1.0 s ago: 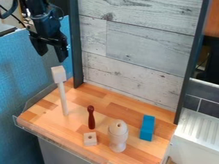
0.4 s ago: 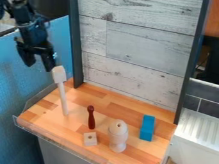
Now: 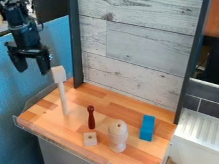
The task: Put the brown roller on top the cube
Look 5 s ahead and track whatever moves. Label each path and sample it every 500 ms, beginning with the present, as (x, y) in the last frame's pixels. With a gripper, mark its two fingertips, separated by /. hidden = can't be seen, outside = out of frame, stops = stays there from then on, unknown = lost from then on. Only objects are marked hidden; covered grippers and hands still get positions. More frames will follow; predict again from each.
brown wooden roller: (91, 118) (91, 118) (91, 118) (91, 118) (92, 118) (91, 117) (82, 101) (69, 70) (55, 48) (53, 45) (51, 49)
black robot gripper: (22, 72)/(44, 74) (40, 98)/(66, 98) (62, 102)/(87, 102) (75, 110)/(98, 110) (83, 112)/(101, 112) (88, 111)/(97, 111) (76, 94)/(86, 94) (62, 63)/(72, 61) (48, 40)/(58, 38) (46, 37)/(56, 36) (44, 41)/(54, 40)

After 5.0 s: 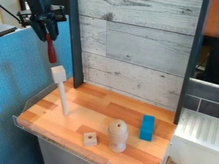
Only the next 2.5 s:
brown wooden roller: (51, 49) (52, 49) (54, 53) (56, 55) (56, 56) (56, 56)
black robot gripper: (44, 41)/(54, 40) (45, 42)/(55, 41) (48, 46)/(58, 45) (50, 48)/(60, 47) (50, 49)/(60, 48) (49, 50)/(63, 49)

